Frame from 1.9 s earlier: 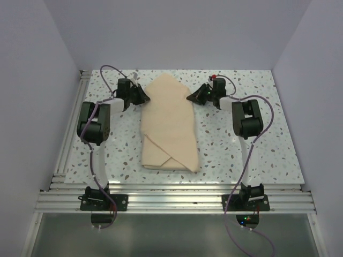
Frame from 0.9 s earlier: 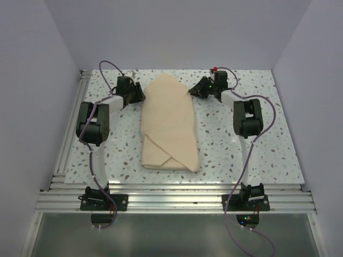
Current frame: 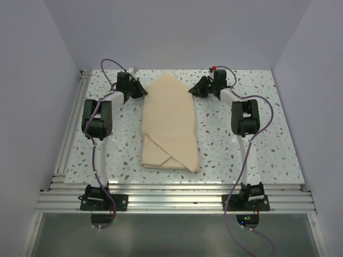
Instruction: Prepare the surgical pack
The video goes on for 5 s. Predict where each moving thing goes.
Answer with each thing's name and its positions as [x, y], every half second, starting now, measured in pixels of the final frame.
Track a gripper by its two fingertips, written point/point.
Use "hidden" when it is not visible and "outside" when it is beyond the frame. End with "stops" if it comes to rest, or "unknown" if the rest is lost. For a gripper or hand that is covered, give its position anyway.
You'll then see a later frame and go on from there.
beige cloth-wrapped surgical pack: [169, 125] [170, 124] [170, 119] [171, 118] [171, 116] [171, 117] [171, 121] [171, 127] [171, 132] [172, 136] [172, 140]
robot's left gripper: [147, 94]/[147, 94] [148, 92]/[148, 92] [150, 83]/[150, 83] [151, 83]/[151, 83] [150, 81]/[150, 81] [147, 83]/[147, 83] [144, 87]/[144, 87] [141, 98]/[141, 98] [142, 114]/[142, 114] [143, 140]/[143, 140] [137, 140]/[141, 139]
robot's right gripper: [189, 92]/[190, 93] [190, 91]/[190, 91] [191, 85]/[191, 85] [192, 85]/[192, 85] [194, 82]/[194, 82] [196, 84]/[196, 84] [199, 90]/[199, 90] [198, 100]/[198, 100] [199, 116]/[199, 116] [198, 140]/[198, 140] [197, 146]/[202, 147]

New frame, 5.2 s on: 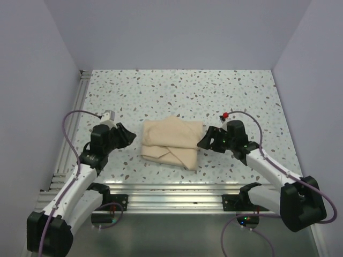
beige cloth-wrapped surgical pack: [173, 142] [173, 142] [174, 141] [189, 127] [191, 127] [191, 127] [191, 127] [192, 127] [194, 126] [194, 124] [195, 121]
robot's left gripper: [131, 136]/[135, 135] [145, 158]/[145, 158] [151, 159]/[151, 159] [162, 117]/[162, 117] [159, 124]/[160, 124] [164, 136]/[164, 136] [166, 139]/[166, 139] [171, 141]/[172, 141] [175, 143]/[175, 143] [176, 142]/[177, 142] [181, 139]/[181, 139]
robot's right gripper: [198, 144]/[207, 146] [198, 125]/[206, 127] [191, 117]/[198, 119] [198, 115]/[207, 117] [184, 112]/[195, 110] [181, 123]/[190, 119] [181, 122]/[188, 119] [187, 120]/[187, 120] [188, 117]/[188, 117] [185, 117]/[185, 117] [181, 116]/[181, 116]

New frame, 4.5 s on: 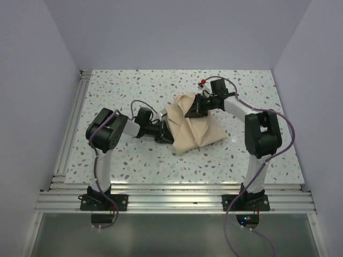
beige cloth-wrapped surgical pack: [194, 124] [195, 121] [196, 118] [196, 115] stops
robot's left gripper: [176, 142]/[176, 142] [180, 139]/[181, 139] [183, 137]/[184, 137] [186, 132]/[187, 132] [187, 132]/[187, 131] [172, 133]/[174, 132] [159, 122]/[162, 120] [157, 101]/[164, 99] [158, 118]/[163, 115] [167, 130]/[171, 128] [175, 132]/[178, 130]
robot's right gripper: [185, 117]/[185, 117] [181, 117]/[181, 117] [179, 112]/[179, 112] [176, 113]/[176, 113] [175, 115]/[175, 115] [175, 117]/[175, 117] [175, 113]/[178, 117] [204, 105]/[209, 110] [207, 108]/[212, 114] [198, 108]/[206, 112] [177, 116]/[188, 113]

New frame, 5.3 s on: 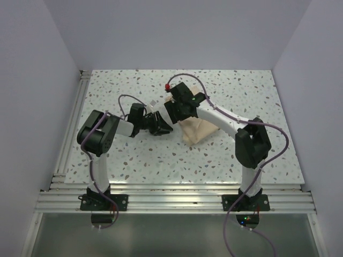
robot's left gripper: [169, 132]/[172, 130] [169, 132]/[172, 130] [169, 132]/[172, 130] [179, 133]/[182, 131] [182, 130]/[185, 128] [184, 127]/[187, 125] [184, 127]/[186, 125] [183, 126]/[185, 124] [182, 125]/[185, 123] [183, 123]/[186, 122] [168, 127]/[172, 125]
robot's right gripper: [173, 121]/[183, 116] [175, 118]/[183, 113] [180, 117]/[180, 117] [185, 109]/[185, 109] [180, 107]/[180, 107] [173, 106]/[173, 106] [174, 110]/[174, 110] [176, 111]/[176, 111] [179, 95]/[179, 95] [180, 114]/[180, 114] [178, 117]/[178, 117]

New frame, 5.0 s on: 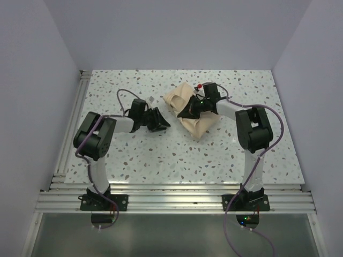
beige cloth-wrapped surgical pack: [192, 110] [192, 111] [191, 111] [191, 111] [191, 112] [188, 114] [183, 120] stops
robot's left gripper: [166, 128]/[170, 126] [151, 109]/[159, 107] [159, 91]/[166, 91] [169, 96]/[174, 96] [165, 109]/[166, 109] [149, 101]/[151, 101] [149, 97]/[153, 96] [155, 107]/[160, 106] [155, 112]/[160, 111] [156, 114]/[161, 113] [153, 111]/[159, 110]
robot's right gripper: [178, 117]/[178, 117] [175, 119]/[177, 120] [179, 110]/[186, 112] [194, 109]/[203, 113] [189, 114]/[192, 115] [168, 129]/[169, 129] [158, 154]/[167, 149] [183, 131]/[196, 131] [194, 137]/[205, 139] [191, 138]/[195, 140] [192, 140]/[192, 140]

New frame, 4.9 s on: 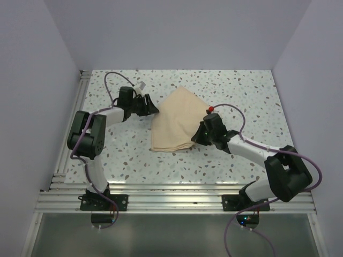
beige cloth-wrapped surgical pack: [182, 120] [182, 121] [181, 121] [181, 125] [182, 126] [182, 128] stops
robot's left gripper: [153, 112]/[159, 111] [157, 113]/[157, 113] [155, 117]/[155, 117] [154, 139]/[154, 139] [144, 150]/[150, 149] [152, 122]/[162, 123] [165, 116]/[175, 121] [174, 121]/[182, 127] [178, 121]/[185, 128] [182, 126]/[187, 132] [185, 129]/[186, 129]
robot's right gripper: [192, 139]/[192, 139] [192, 141]/[192, 141] [194, 140]/[194, 140] [201, 132]/[201, 132] [207, 130]/[215, 133] [195, 138]/[204, 139] [192, 156]/[193, 156] [197, 161]/[197, 161] [198, 162]/[198, 162] [198, 161]/[198, 161] [203, 158]/[203, 158]

